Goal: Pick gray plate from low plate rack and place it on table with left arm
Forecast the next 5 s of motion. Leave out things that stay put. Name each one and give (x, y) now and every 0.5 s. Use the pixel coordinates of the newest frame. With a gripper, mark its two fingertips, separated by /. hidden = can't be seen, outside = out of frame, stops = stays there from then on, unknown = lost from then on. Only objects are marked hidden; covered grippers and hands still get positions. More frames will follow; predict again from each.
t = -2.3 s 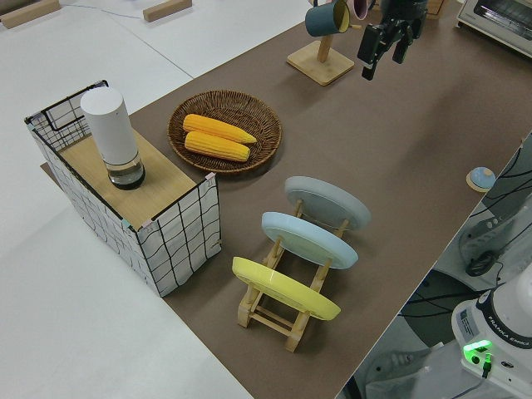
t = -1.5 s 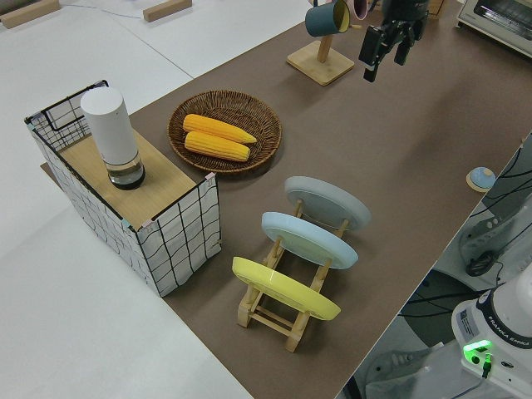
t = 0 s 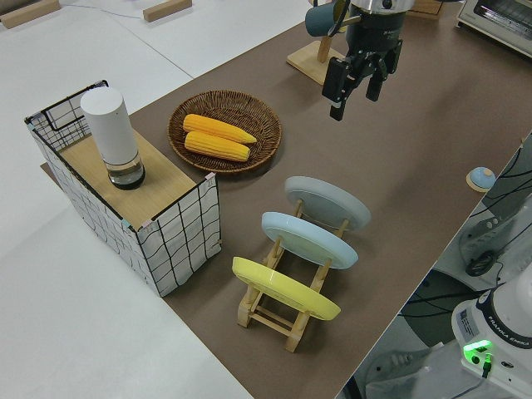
gray plate: (327, 203) (327, 203) (327, 203) (327, 203) (327, 203) (327, 203) (338, 192) (349, 179) (374, 143) (398, 106) (404, 96)
robot's left gripper: (369, 99)/(337, 116) (363, 114)/(330, 132) (353, 132)/(321, 150) (342, 159)/(311, 176) (333, 185)/(304, 203) (328, 194)/(308, 206) (322, 197)/(318, 200) (335, 185)/(333, 186) (370, 128)/(368, 129) (393, 94)/(391, 95) (403, 85)/(401, 86)

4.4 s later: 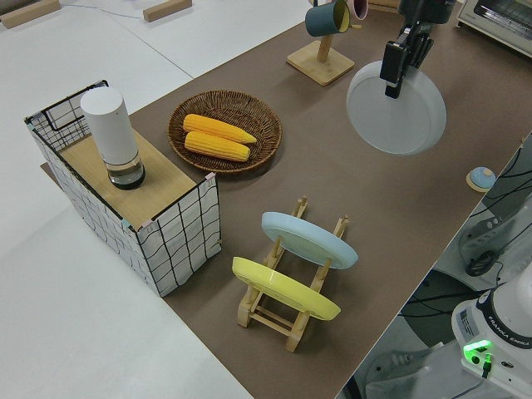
gray plate: (396, 108) (402, 98) (408, 89) (405, 106) (400, 128) hidden hidden hidden hidden (400, 162) (400, 162)
robot's left gripper: (390, 98)/(389, 99) (400, 87)/(398, 88) (403, 83)/(401, 86) (381, 104)/(379, 106) (378, 131)/(376, 134) (376, 161)/(374, 164) (381, 165)/(379, 168) (386, 163)/(384, 165) (399, 149)/(381, 168) (398, 140)/(374, 165) (385, 117)/(360, 140)

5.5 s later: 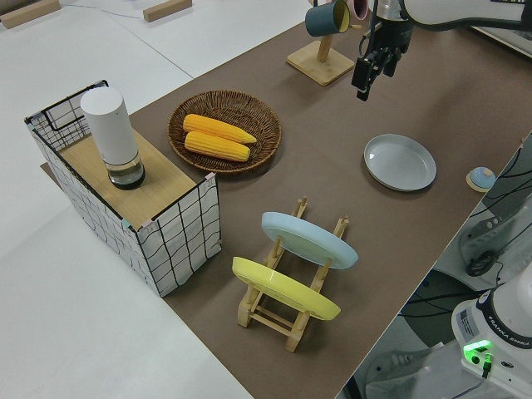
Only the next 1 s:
robot's left gripper: (385, 73)/(362, 95) (381, 58)/(358, 79) (375, 58)/(352, 80)

